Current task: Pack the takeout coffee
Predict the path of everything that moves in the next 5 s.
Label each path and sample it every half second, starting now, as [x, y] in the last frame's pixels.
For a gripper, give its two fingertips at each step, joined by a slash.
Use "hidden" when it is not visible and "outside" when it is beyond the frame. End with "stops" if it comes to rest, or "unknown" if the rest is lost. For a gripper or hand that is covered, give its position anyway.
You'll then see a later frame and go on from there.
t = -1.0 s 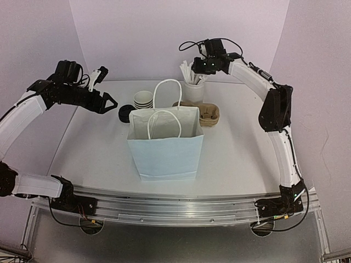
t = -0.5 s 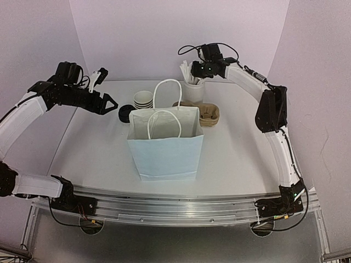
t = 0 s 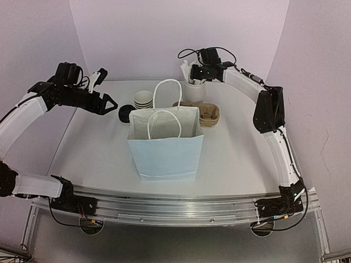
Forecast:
white paper-wrapped straw: [190, 81] [193, 75] [195, 62] [197, 45] [190, 36] [177, 63] [167, 105] [162, 126] [160, 134] stops
left gripper: [117, 105]/[117, 107] [118, 106]/[117, 108] [117, 106]/[117, 109] [116, 105]/[116, 108] [116, 107]/[116, 110] [114, 114]/[115, 120] [111, 123]/[114, 136] [110, 122]/[112, 132] [110, 113]/[110, 116] [84, 107]/[88, 110] [80, 117]/[84, 118]
right gripper: [190, 76]/[192, 73] [193, 68]/[195, 67] [194, 55]/[196, 54] [198, 35]/[200, 34] [192, 22]/[193, 20] [179, 46]/[179, 43] [166, 83]/[166, 81] [185, 81]/[185, 78] [224, 51]/[225, 49] [270, 115]/[270, 111] [271, 123]/[272, 120]

